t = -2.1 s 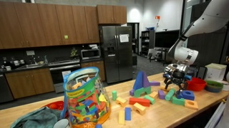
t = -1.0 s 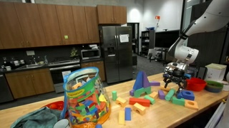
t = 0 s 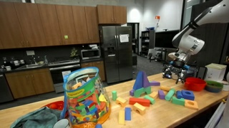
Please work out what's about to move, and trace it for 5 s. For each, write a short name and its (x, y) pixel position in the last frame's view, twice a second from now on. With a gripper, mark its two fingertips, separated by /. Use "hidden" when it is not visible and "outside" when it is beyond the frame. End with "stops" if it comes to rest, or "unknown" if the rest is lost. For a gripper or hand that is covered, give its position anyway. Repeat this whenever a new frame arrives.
gripper: (163, 79)/(175, 84) (163, 77)/(175, 82) (162, 77)/(174, 82) (167, 88)/(182, 91) (168, 90)/(183, 92) (163, 85)/(177, 89) (159, 81)/(170, 86) (158, 80)/(169, 85) (159, 81)/(170, 85) (163, 82)/(175, 86) (165, 84)/(177, 87)

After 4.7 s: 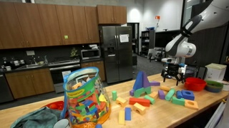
gripper: (164, 82)/(176, 86) (166, 85)/(177, 88) (165, 86)/(177, 89) (165, 84)/(176, 88) (168, 87)/(179, 91) (168, 89)/(179, 92) (168, 89)/(179, 92) (168, 89)/(179, 92) (167, 89)/(178, 93) (165, 91)/(177, 95) (164, 90)/(175, 93)

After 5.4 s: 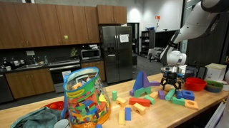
gripper: (164, 91)/(175, 94) (166, 93)/(177, 96) (165, 90)/(175, 93) (165, 90)/(176, 93) (166, 90)/(177, 93) (164, 89)/(174, 92) (163, 89)/(173, 92) (165, 89)/(175, 93) (168, 89)/(179, 93) stops

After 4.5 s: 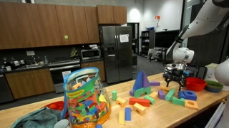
gripper: (167, 87)/(179, 91) (168, 87)/(180, 91) (169, 89)/(180, 94) (168, 90)/(179, 94) (168, 90)/(179, 94) (168, 90)/(178, 94) (167, 92)/(178, 97) (166, 90)/(175, 95) (166, 91)/(171, 93) stops

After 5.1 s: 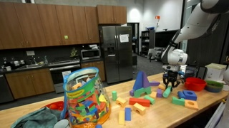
long green cylinder: (167, 91) (167, 86) (171, 90) (173, 92) (175, 94) (176, 96) (174, 95) (173, 93) (171, 89) (170, 85) (168, 84)
gripper: (166, 90)/(171, 91) (165, 84)/(170, 85) (169, 89)/(174, 90) (173, 92)/(179, 94) (174, 92)/(179, 94) (175, 94)/(180, 96) (175, 93)/(179, 95) (174, 92)/(178, 94) (172, 88)/(176, 90) (171, 84)/(174, 86) (170, 84)/(172, 86)

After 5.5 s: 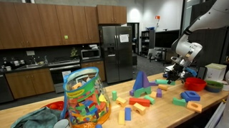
long green cylinder: (165, 82) (164, 80) (164, 79) (163, 77) (163, 77) (163, 77) (167, 74) (170, 72) (174, 70) (177, 72) (179, 77)
gripper: (166, 82)/(168, 84) (165, 79)/(166, 81) (165, 78)/(165, 79) (165, 78)/(164, 79) (165, 78)/(164, 79) (164, 77)/(164, 79) (165, 73)/(163, 74) (171, 72)/(168, 73) (177, 70)/(175, 72) (180, 73)/(178, 75) (182, 77)/(179, 79)

